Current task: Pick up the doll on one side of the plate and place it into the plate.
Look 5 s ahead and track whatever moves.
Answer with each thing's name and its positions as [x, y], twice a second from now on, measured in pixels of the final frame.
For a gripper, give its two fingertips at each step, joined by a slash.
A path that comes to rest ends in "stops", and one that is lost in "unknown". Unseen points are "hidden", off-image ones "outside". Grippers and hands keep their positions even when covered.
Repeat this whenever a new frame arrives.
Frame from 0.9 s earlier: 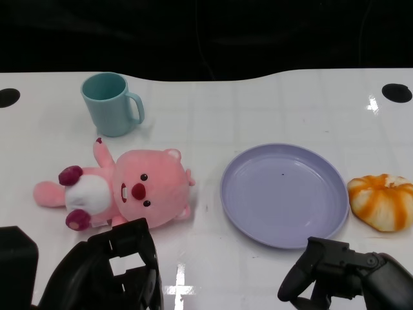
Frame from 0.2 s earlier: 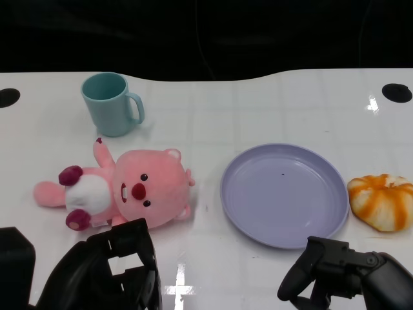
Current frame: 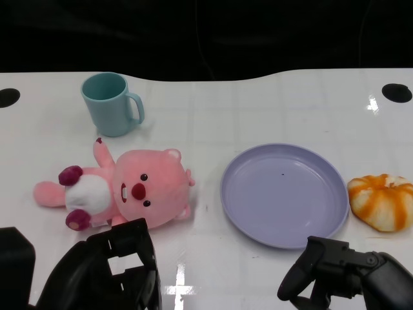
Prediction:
pink plush doll: [125, 189] [125, 189] [125, 189] [125, 189] [125, 189] [125, 189] [128, 184] [130, 190] [138, 193] [165, 172] [210, 150]
left gripper: [156, 308]/[153, 267] [163, 280]/[166, 226] [144, 229]/[146, 150] [129, 216]/[131, 135] [116, 213]/[119, 134] [113, 220]/[117, 156] [110, 213]/[118, 167] [114, 217]/[120, 170] [123, 218]/[127, 167] [152, 198]/[154, 142] [198, 176]/[199, 116]
right gripper: [291, 299]/[281, 296] [288, 298]/[279, 296] [289, 298]/[279, 295] [289, 298]/[279, 295] [288, 299]/[278, 296] [285, 302]/[275, 299] [284, 303]/[275, 301] [285, 304]/[275, 301] [284, 304]/[275, 301] [283, 304]/[274, 302] [281, 307]/[271, 304]

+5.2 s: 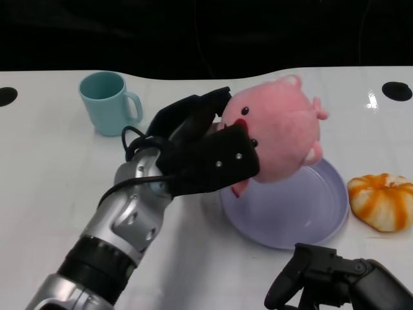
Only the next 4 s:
pink plush doll: [238, 140] [282, 147] [286, 177] [283, 177] [279, 177] stops
left gripper: [227, 166]/[228, 105] [268, 174]/[268, 116] [263, 200]/[277, 145] [257, 201]/[271, 136] [251, 203]/[265, 127] [227, 229]/[241, 162] [190, 271]/[205, 226] [168, 300]/[175, 263] [160, 309]/[160, 273]
right gripper: [279, 309]/[268, 306] [281, 309]/[270, 309] [278, 309]/[268, 309] [283, 309]/[272, 308] [287, 309]/[277, 307] stops

